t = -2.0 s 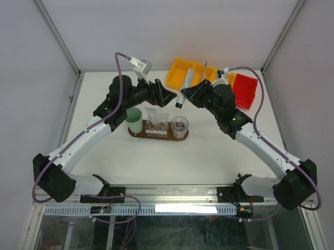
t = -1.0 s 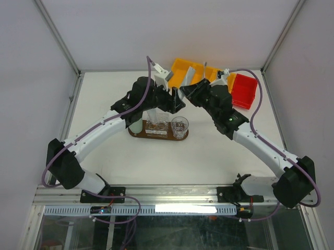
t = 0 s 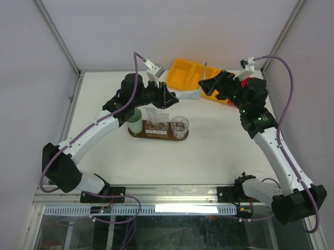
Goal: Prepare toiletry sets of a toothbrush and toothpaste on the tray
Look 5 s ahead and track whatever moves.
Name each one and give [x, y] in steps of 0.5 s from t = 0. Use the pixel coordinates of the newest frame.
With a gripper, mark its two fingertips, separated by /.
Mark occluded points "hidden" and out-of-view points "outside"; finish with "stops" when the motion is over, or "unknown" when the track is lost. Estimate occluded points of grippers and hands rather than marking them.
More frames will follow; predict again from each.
white toothpaste tube with black cap: [185, 95] [185, 93] [183, 88] [179, 85] [180, 85] [184, 87] [171, 104] [162, 113] stops
robot's left gripper: [175, 98]/[178, 100] [173, 96]/[175, 97] [170, 94]/[171, 94] [167, 91]/[167, 91] [165, 91]/[166, 92] [137, 76]/[144, 77] [122, 74]/[130, 73] stops
robot's right gripper: [199, 82]/[212, 84] [208, 90]/[214, 93] [201, 83]/[201, 87] [192, 82]/[192, 84] [192, 81]/[192, 81] [194, 78]/[194, 78] [174, 99]/[174, 99] [162, 107]/[162, 107] [161, 107]/[161, 107] stops

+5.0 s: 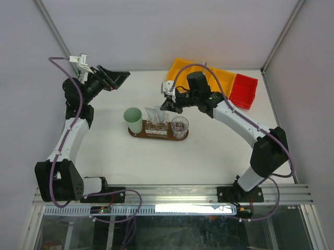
robot's right gripper: [160, 108]/[160, 108] [160, 108]/[160, 108] [160, 111]/[160, 111] [160, 111]/[160, 111] [161, 114]/[161, 114] [161, 113]/[161, 113] [161, 114]/[161, 114] [161, 116]/[162, 108] [161, 116]/[164, 103] [175, 99]/[189, 87] [203, 79]/[218, 82]

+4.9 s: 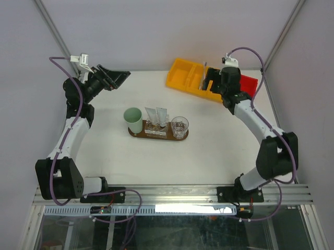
grey toothbrush: [203, 76] [203, 76] [203, 76] [202, 75] [201, 75] [202, 58] [190, 93] [175, 126] [171, 135] [166, 144] [163, 145]
robot's left gripper: [122, 73]/[129, 71] [121, 73]/[128, 71] [121, 73]/[128, 71] [121, 73]/[128, 71] [121, 73]/[128, 71] [122, 73]/[128, 71] [123, 89]/[132, 91] [148, 121]/[152, 127] [156, 131]/[157, 135] [155, 132]/[157, 138] [154, 133]/[156, 136]
robot's right gripper: [204, 82]/[220, 84] [200, 70]/[207, 72] [201, 79]/[205, 80] [200, 80]/[204, 81] [201, 79]/[202, 80] [200, 58]/[202, 58] [190, 97]/[191, 96] [172, 138]/[172, 137] [167, 149]/[167, 148] [166, 151]/[166, 151] [164, 150]/[164, 149]

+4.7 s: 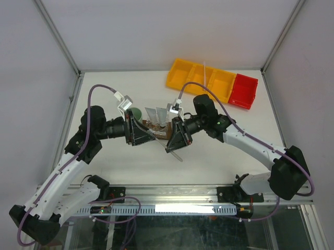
grey toothbrush: [165, 146] [161, 144] [155, 140] [143, 128] [141, 121] [141, 120] [141, 122] [144, 123] [146, 124] stops
robot's left gripper: [154, 133]/[156, 137] [154, 133]/[155, 135] [150, 132]/[151, 133] [132, 118]/[133, 118] [132, 116]/[133, 116] [133, 114]/[135, 114] [134, 117]/[135, 117] [138, 119]/[139, 119] [140, 120]/[141, 121] [141, 120]/[143, 121] [143, 120]/[144, 120]
robot's right gripper: [166, 151]/[165, 150] [163, 150]/[162, 149] [160, 148]/[160, 140] [178, 114]/[193, 105] [192, 111]/[209, 103] [193, 113]/[210, 104] stops

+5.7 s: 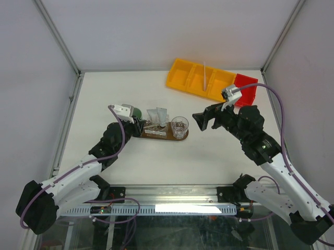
pink toothbrush: [205, 77] [205, 77] [205, 77] [205, 77] [205, 77] [205, 77] [205, 76] [205, 75] [209, 62] [207, 85] [191, 108]
robot's left gripper: [141, 119]/[145, 120] [137, 120]/[145, 122] [127, 93]/[146, 93] [124, 74]/[145, 76] [105, 76]/[128, 77] [105, 76]/[128, 77] [106, 76]/[129, 77] [107, 76]/[130, 77] [102, 77]/[126, 77] [94, 76]/[118, 75] [93, 75]/[116, 74]
robot's right gripper: [193, 114]/[210, 106] [193, 115]/[210, 107] [194, 109]/[213, 105] [205, 81]/[219, 82] [198, 67]/[207, 68] [200, 72]/[206, 72] [205, 70]/[208, 70] [205, 70]/[205, 70] [208, 48]/[208, 48] [209, 78]/[209, 78] [184, 101]/[184, 100]

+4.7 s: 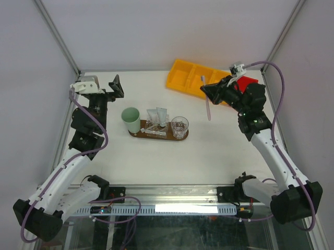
pink toothbrush: [206, 98] [181, 114] [173, 118] [171, 118] [170, 117] [164, 118] [158, 120] [153, 123] [148, 131] [143, 138] [178, 104]
robot's left gripper: [93, 76]/[117, 75] [105, 72]/[127, 74] [115, 73]/[136, 78] [122, 81]/[139, 84] [124, 98]/[139, 99] [103, 64]/[124, 64] [91, 70]/[111, 68] [96, 70]/[116, 70] [113, 94]/[125, 93] [120, 109]/[128, 103] [114, 104]/[125, 98]
robot's right gripper: [201, 87]/[201, 86] [174, 105]/[174, 105] [159, 114]/[160, 114] [161, 111]/[161, 110] [161, 110]/[161, 109] [153, 113]/[153, 112] [148, 115]/[148, 114] [143, 116]/[143, 116] [146, 118]/[146, 117] [133, 136]/[133, 135] [166, 93]/[166, 93]

